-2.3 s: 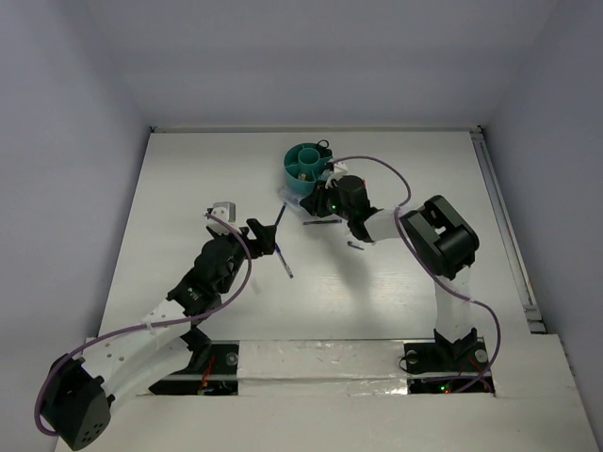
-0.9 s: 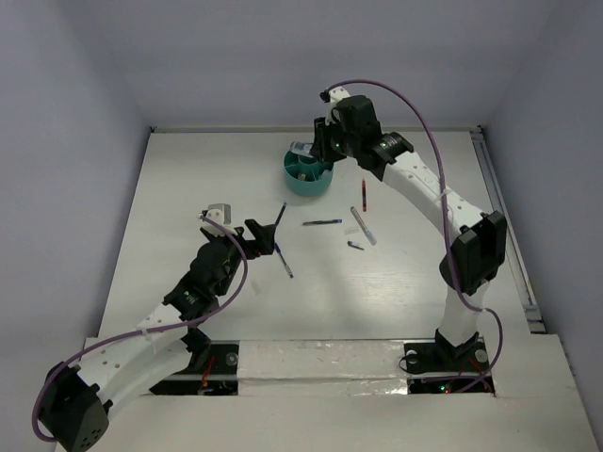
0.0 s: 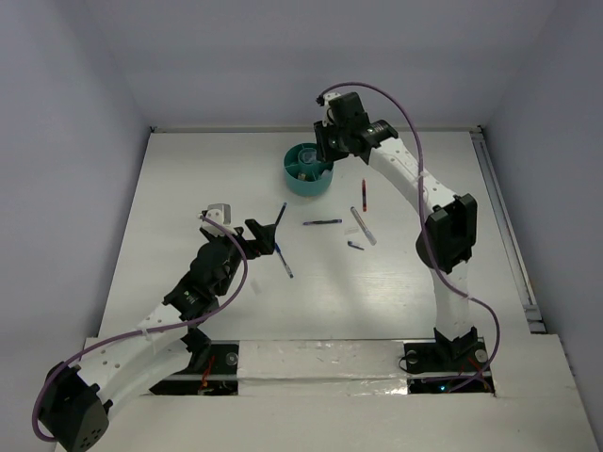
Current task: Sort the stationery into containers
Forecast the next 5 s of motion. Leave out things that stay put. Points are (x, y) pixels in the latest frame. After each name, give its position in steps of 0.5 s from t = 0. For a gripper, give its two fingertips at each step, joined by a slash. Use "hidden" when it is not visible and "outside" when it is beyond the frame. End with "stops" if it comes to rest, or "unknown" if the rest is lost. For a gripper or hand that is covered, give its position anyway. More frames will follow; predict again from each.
robot's left gripper: (242, 226)/(273, 224) (242, 226)/(273, 224) (241, 226)/(272, 223) (241, 226)/(272, 223) (241, 226)/(272, 224) (242, 226)/(273, 224) (243, 226)/(274, 224) (243, 226)/(274, 224) (242, 226)/(273, 224) (236, 224)/(265, 220) (223, 224)/(249, 220)
robot's right gripper: (318, 157)/(323, 155) (317, 152)/(325, 150) (310, 160)/(333, 154) (313, 175)/(340, 170) (315, 175)/(340, 172) (327, 169)/(352, 166) (319, 172)/(343, 168) (319, 175)/(342, 171) (319, 162)/(345, 157) (294, 229)/(298, 227) (275, 255)/(287, 248)

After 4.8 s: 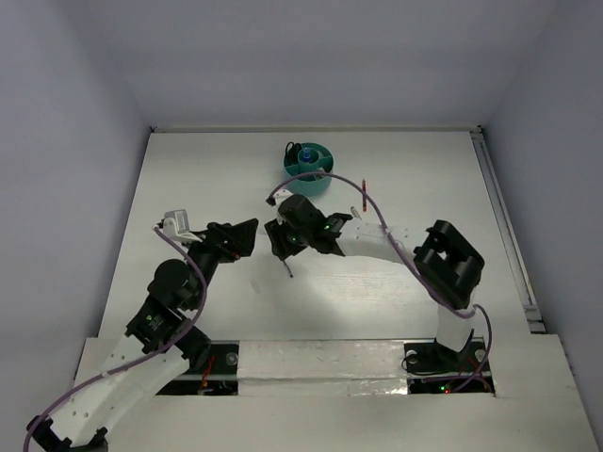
pen with blue grip: (283, 259) (284, 258) (291, 260) (295, 252) (290, 238) (284, 234) (279, 236) (279, 240) stops
blue pen cap: hidden hidden hidden hidden hidden hidden (355, 246) hidden hidden (353, 250) (350, 257)
robot's left gripper: (229, 223)/(255, 218) (223, 231)/(249, 226) (224, 233)/(250, 227) (268, 246)/(283, 246) (288, 247)/(297, 247) (293, 245)/(295, 245) (287, 249)/(288, 249) (286, 251)/(287, 252) stops
robot's right gripper: (274, 250)/(286, 242) (275, 250)/(284, 244) (282, 249)/(282, 249) (290, 233)/(290, 233) (285, 224)/(285, 224) (283, 222)/(283, 222) (329, 220)/(334, 219) (347, 254)/(359, 249) (348, 248)/(361, 243) (348, 243)/(353, 241) (341, 252)/(347, 251)

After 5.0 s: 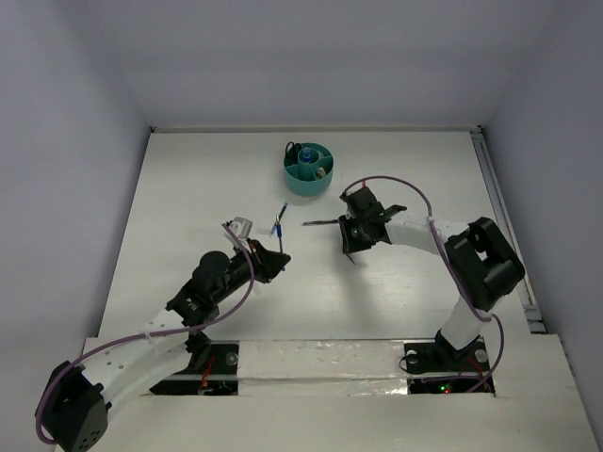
pen with blue grip: (280, 243) (279, 243) (279, 243) (278, 243) (278, 244) (284, 249) (292, 256) (293, 253) (292, 252) (291, 250) (289, 248)
blue pen cap: (350, 257) (350, 257) (346, 259) (345, 259) (341, 252) (322, 218) (298, 207) (290, 216) (288, 216) stops
robot's left gripper: (287, 254)/(288, 254) (286, 255)/(287, 255) (285, 255)/(287, 255) (285, 254)/(286, 255) (285, 255)/(286, 256) (291, 261)/(293, 262) (299, 267)/(300, 268) (299, 265)/(300, 266) (298, 264)/(300, 265) stops
robot's right gripper: (343, 252)/(348, 251) (342, 254)/(354, 251) (341, 256)/(345, 254) (340, 257)/(346, 254) (342, 257)/(343, 257) (320, 204)/(320, 204) (296, 200)/(297, 200) (288, 210)/(289, 210) (288, 209)/(288, 209) (288, 209)/(288, 209) (285, 213)/(285, 213)

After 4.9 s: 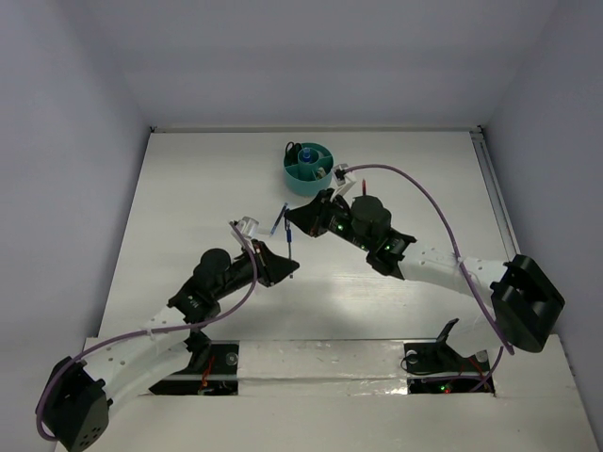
pen with blue grip: (289, 249) (287, 248) (290, 259) (288, 250) (285, 240) (289, 241) (292, 244) (295, 216) (297, 174) (294, 160) (291, 170)
blue pen cap: (286, 219) (285, 222) (290, 234) (285, 225) (279, 215) (284, 216) (288, 219) (291, 195) (292, 157) (288, 148) (282, 160)
robot's left gripper: (296, 261)/(298, 262) (294, 260)/(295, 260) (295, 271)/(296, 271) (292, 281)/(293, 282) (292, 260)/(294, 261) (299, 256)/(300, 256) (303, 260)/(304, 260) (278, 241)/(299, 255) (240, 229)/(270, 242) (232, 229)/(263, 240) (230, 228)/(262, 239)
robot's right gripper: (285, 212)/(286, 212) (282, 218)/(283, 218) (288, 232)/(289, 232) (285, 244)/(286, 244) (288, 258)/(296, 253) (289, 241)/(299, 225) (279, 235)/(280, 233) (286, 199)/(287, 198) (295, 149)/(296, 148) (284, 145)/(285, 144) (279, 155)/(293, 143)

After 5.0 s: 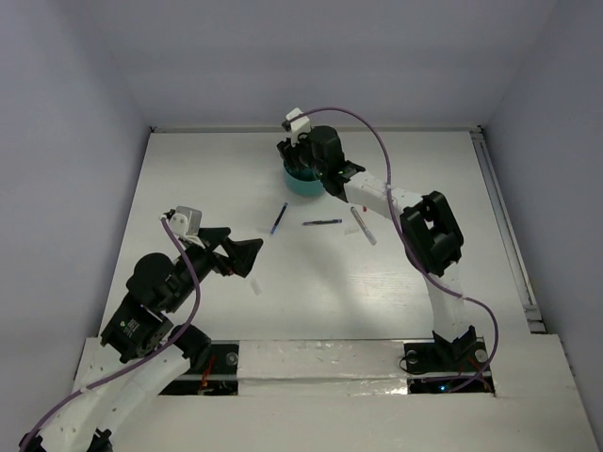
pale highlighter: (364, 226) (364, 226) (364, 226) (364, 226) (364, 226) (363, 226) (338, 178) (289, 170) (285, 156) (287, 158) (293, 167)
robot's right gripper: (280, 154)/(292, 143) (291, 156)/(306, 145) (353, 195)/(353, 194) (357, 209)/(363, 208) (354, 216)/(360, 215) (357, 214)/(358, 214) (344, 163)/(345, 163) (279, 157)/(280, 156) (271, 143)/(272, 142) (277, 148)/(278, 147) (284, 160)/(295, 150)

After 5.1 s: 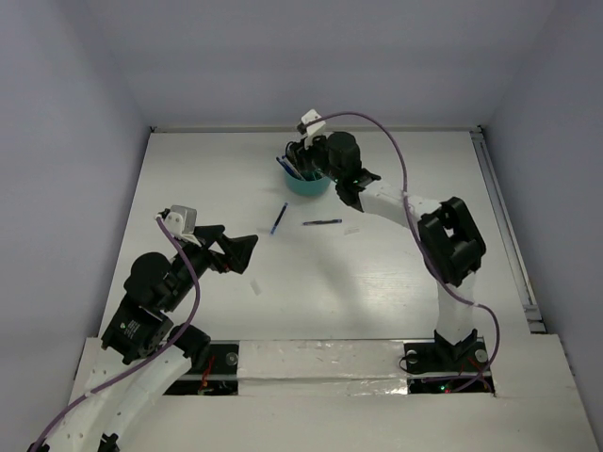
red pen: hidden hidden hidden (359, 196) (331, 203) (302, 210) (278, 217) (269, 220) (260, 223) (248, 224) (223, 219)
robot's left gripper: (224, 225)/(256, 235) (227, 226)/(259, 236) (230, 226)/(262, 236) (233, 227)/(265, 236) (247, 231)/(268, 240) (250, 232)/(271, 241) (258, 234)/(271, 240) (260, 233)/(268, 236) (263, 235)/(265, 235) (252, 229)/(254, 230) (231, 224)/(233, 225)
robot's right gripper: (287, 152)/(298, 142) (347, 169)/(351, 169) (363, 179)/(376, 179) (363, 185)/(369, 185) (370, 185)/(370, 185) (299, 187)/(299, 187) (269, 200)/(269, 200) (258, 209)/(258, 209) (256, 211)/(256, 211) (274, 221)/(279, 214) (267, 284)/(277, 275)

